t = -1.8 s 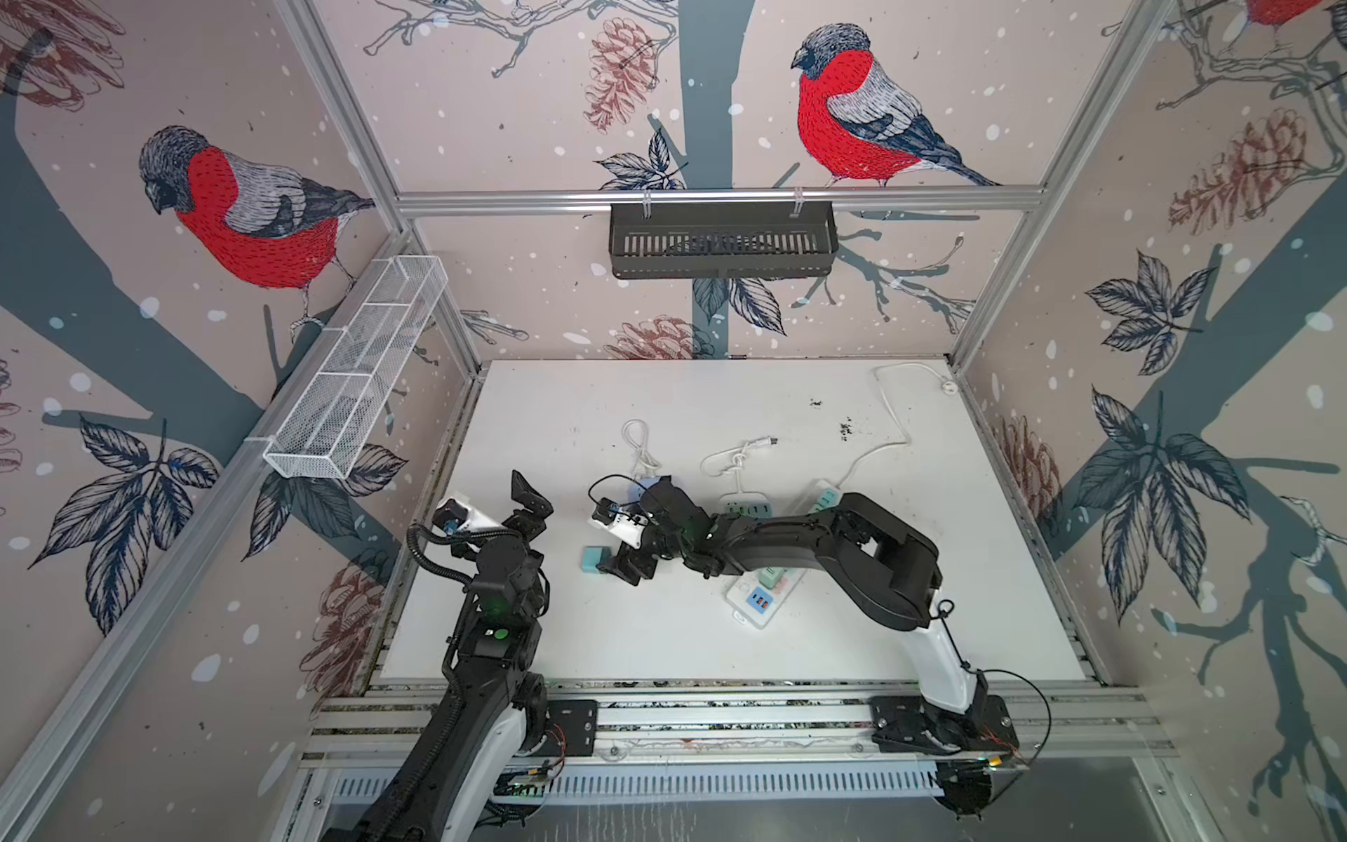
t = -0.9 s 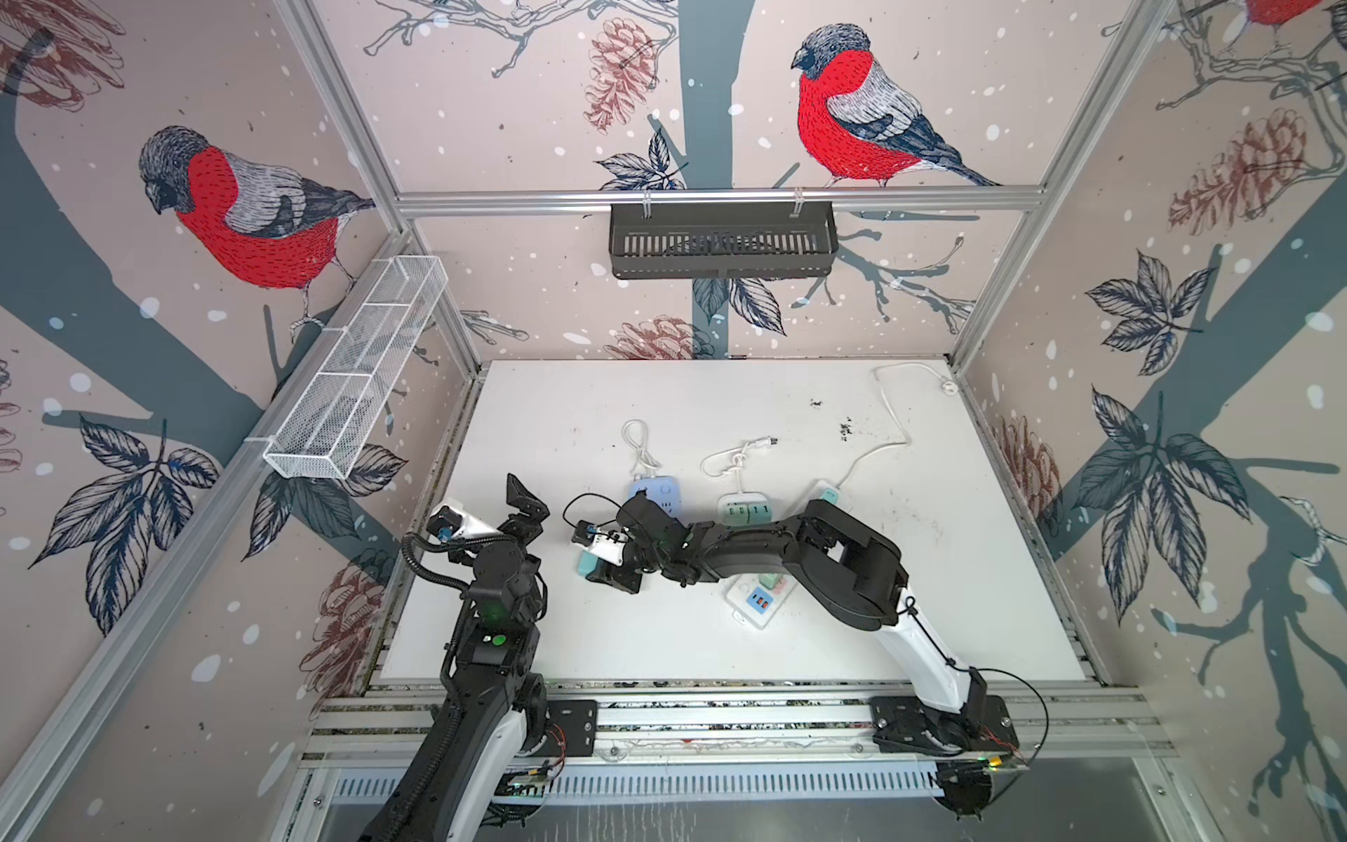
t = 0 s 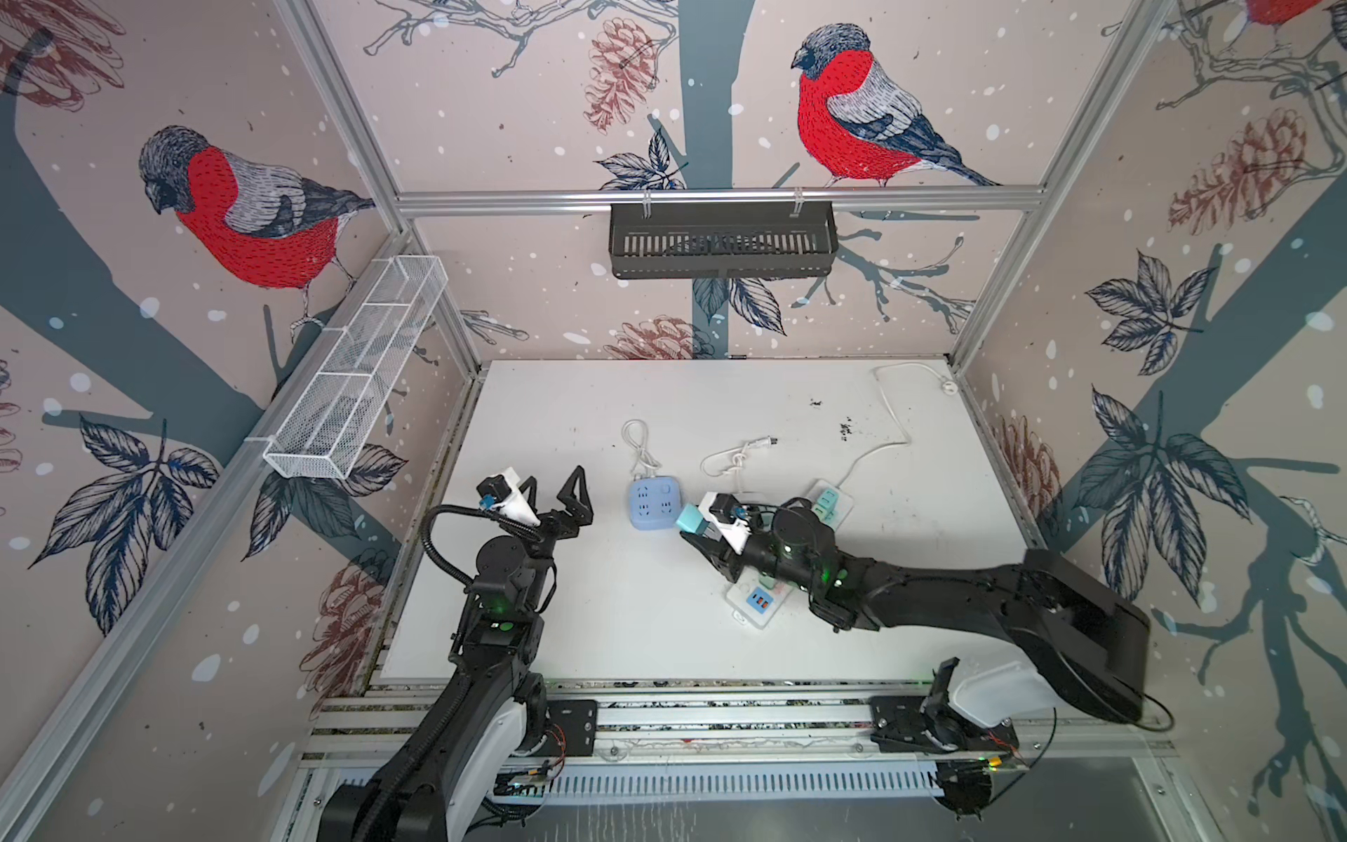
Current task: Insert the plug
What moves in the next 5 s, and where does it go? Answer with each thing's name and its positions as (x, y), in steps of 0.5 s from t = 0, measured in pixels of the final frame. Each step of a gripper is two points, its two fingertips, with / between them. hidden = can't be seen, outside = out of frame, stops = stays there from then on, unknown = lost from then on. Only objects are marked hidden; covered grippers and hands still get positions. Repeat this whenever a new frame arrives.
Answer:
teal plug: (690, 520) (766, 501) (791, 537) (782, 535) (772, 533) (764, 541) (759, 544) (758, 536) (759, 526) (762, 524) (732, 506)
left gripper: (532, 478)/(581, 465) (636, 450)/(671, 463) (684, 465)/(707, 495) (714, 481)/(731, 516) (743, 498)/(755, 537) (761, 506)/(765, 540) (769, 510)/(768, 537) (766, 510)/(766, 541) (761, 510)/(763, 549) (768, 518)/(766, 539) (735, 498)/(738, 517)
right gripper: (701, 509)/(682, 533) (777, 493)/(754, 514) (802, 526)/(781, 549) (791, 524)/(772, 549) (781, 522)/(764, 549) (772, 527)/(754, 553) (767, 529)/(748, 555) (766, 523)/(749, 547) (767, 516)/(753, 537) (768, 514)/(754, 537) (833, 493)/(786, 520)

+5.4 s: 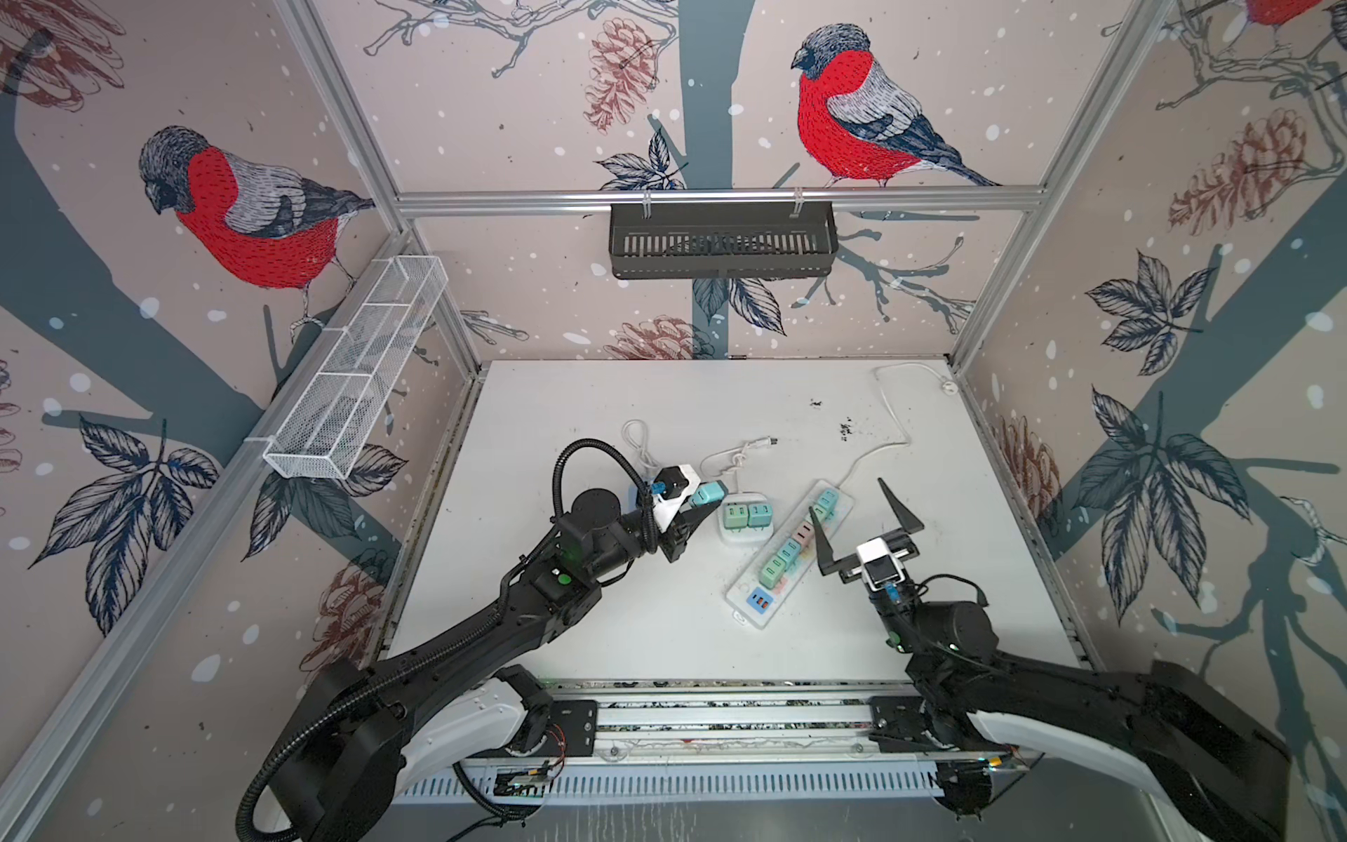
teal plug: (709, 493) hidden hidden hidden hidden hidden hidden hidden hidden (669, 513) (684, 507)
left gripper: (711, 484)/(718, 501) (698, 479)/(705, 497) (680, 490)/(684, 509) (670, 496)/(675, 512) (659, 502)/(665, 515) (656, 502)/(662, 516) (655, 500)/(662, 515) (661, 494)/(668, 507) (663, 493)/(671, 506) (662, 508)/(672, 526) (666, 495)/(677, 528)
right gripper: (880, 478)/(810, 507) (954, 480)/(887, 486) (985, 495)/(926, 482) stops

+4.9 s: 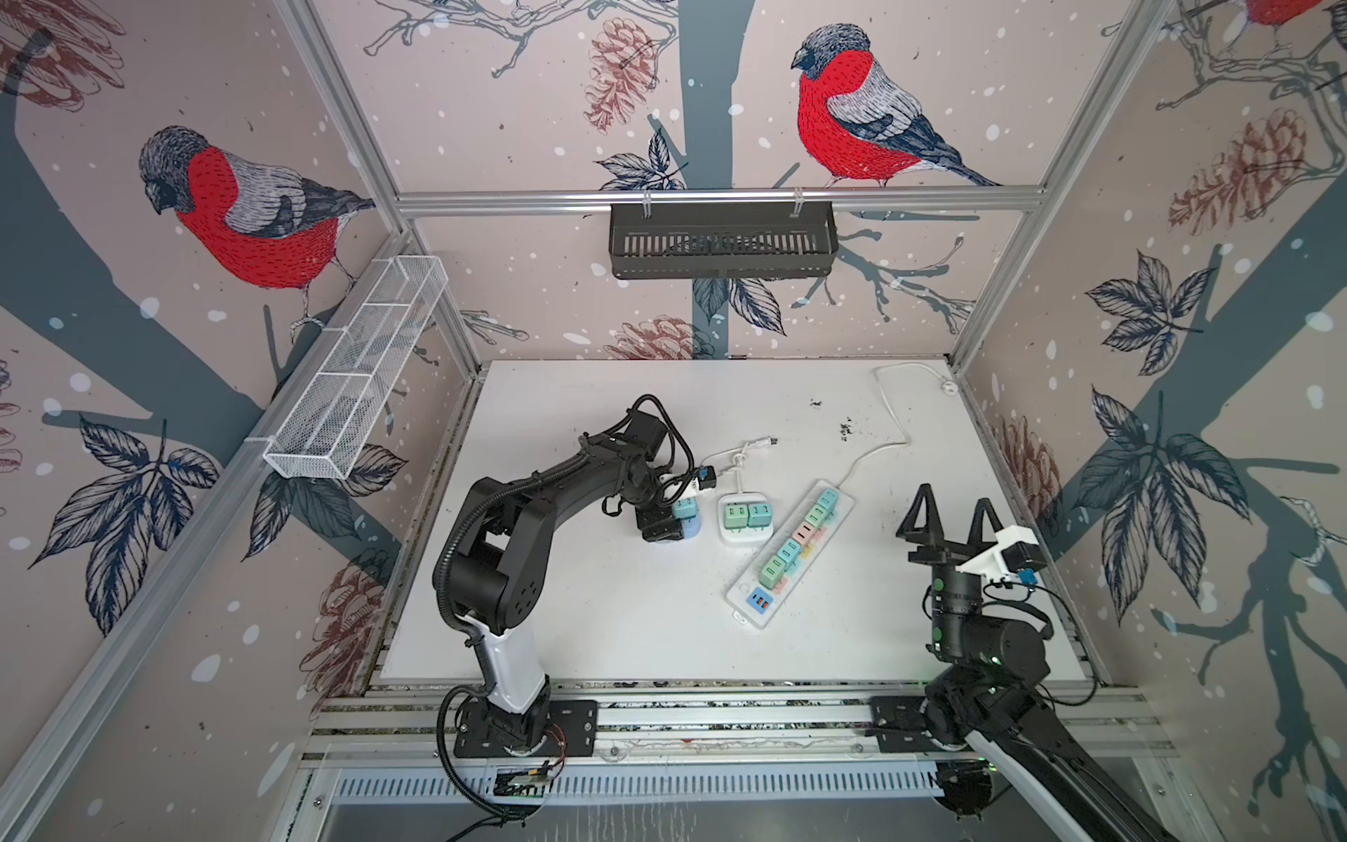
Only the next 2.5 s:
left gripper: (671, 499)/(680, 535) (628, 469)/(657, 486) (563, 482)/(600, 481) (561, 474)/(584, 479) (553, 495)/(575, 497) (533, 469)/(561, 468)
right gripper: (985, 497)/(926, 482) (990, 499)/(933, 480) (996, 502)/(936, 475) (979, 488)/(926, 472) (956, 490)/(911, 490) (947, 466)/(898, 468)

